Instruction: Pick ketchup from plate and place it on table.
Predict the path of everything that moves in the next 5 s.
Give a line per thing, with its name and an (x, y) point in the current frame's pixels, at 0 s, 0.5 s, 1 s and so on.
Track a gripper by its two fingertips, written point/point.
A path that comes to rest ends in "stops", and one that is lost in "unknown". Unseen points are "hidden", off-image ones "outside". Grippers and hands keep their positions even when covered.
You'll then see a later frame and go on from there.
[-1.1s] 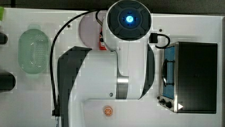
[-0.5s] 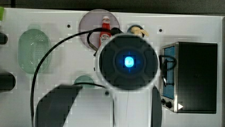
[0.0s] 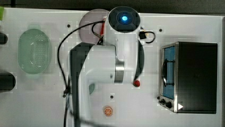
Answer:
red ketchup bottle: (105, 34) (105, 34) hidden hidden hidden (105, 34) hidden hidden hidden hidden (124, 62)
robot gripper: (108, 38)/(127, 39) (103, 37)/(120, 38) (99, 33)/(115, 34) (99, 33)/(113, 34) (99, 33)/(111, 35) (100, 34)/(110, 35) (101, 32)/(110, 33) (103, 30)/(113, 32) (112, 36)/(123, 38) (121, 42)/(132, 44) (120, 58)/(129, 61)

